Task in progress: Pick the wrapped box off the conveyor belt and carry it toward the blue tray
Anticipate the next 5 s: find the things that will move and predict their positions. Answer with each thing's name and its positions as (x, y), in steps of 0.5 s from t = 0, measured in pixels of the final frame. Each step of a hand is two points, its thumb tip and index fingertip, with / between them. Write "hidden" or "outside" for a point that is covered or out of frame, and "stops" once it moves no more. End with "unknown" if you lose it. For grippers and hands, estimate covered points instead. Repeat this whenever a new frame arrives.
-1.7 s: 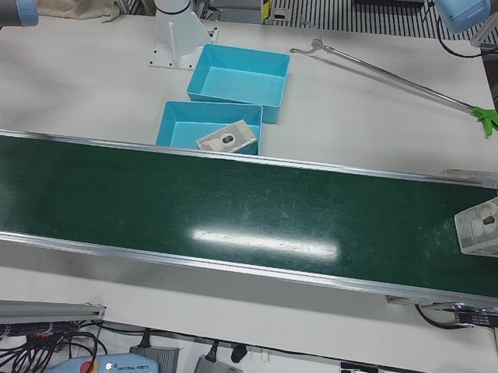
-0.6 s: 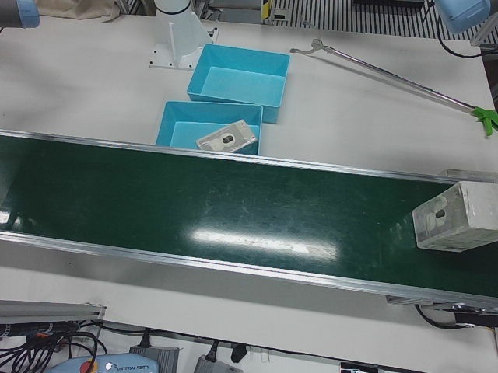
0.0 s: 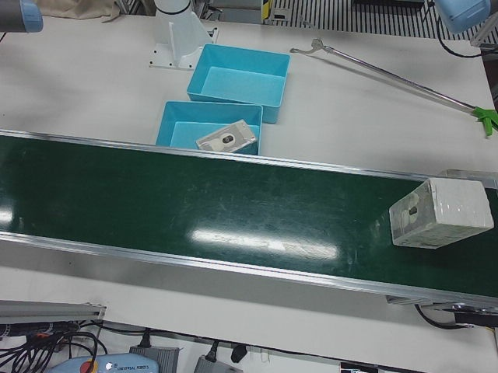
white plastic-wrapped box: (439, 213) (419, 211) (398, 208) (380, 206) (364, 204) (346, 202) (325, 200) (301, 197) (278, 195) (256, 192) (235, 190)

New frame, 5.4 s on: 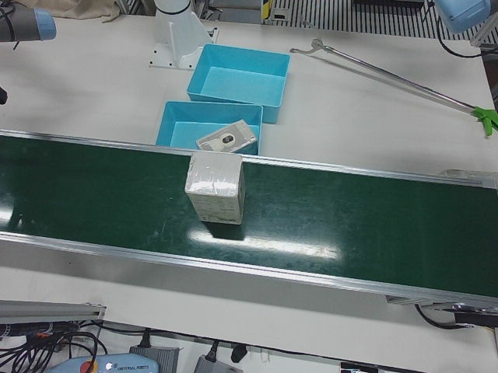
white plastic-wrapped box: (216, 188) (199, 186) (182, 183) (163, 181) (145, 179) (128, 177) (112, 176) (96, 174) (79, 172) (62, 170) (54, 163)

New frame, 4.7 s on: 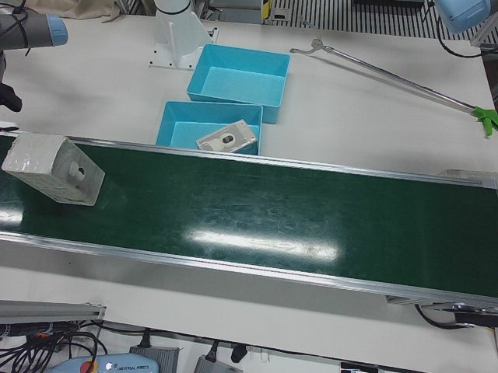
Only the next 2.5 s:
white plastic-wrapped box: (54, 169) (53, 158) (52, 147) (72, 129) (129, 99) (165, 79)
five-fingered robot hand: (18, 127)/(0, 174) (28, 123)/(12, 168) (38, 120)/(24, 162) (67, 108)/(54, 146) (125, 82)/(112, 115) (162, 65)/(149, 95)

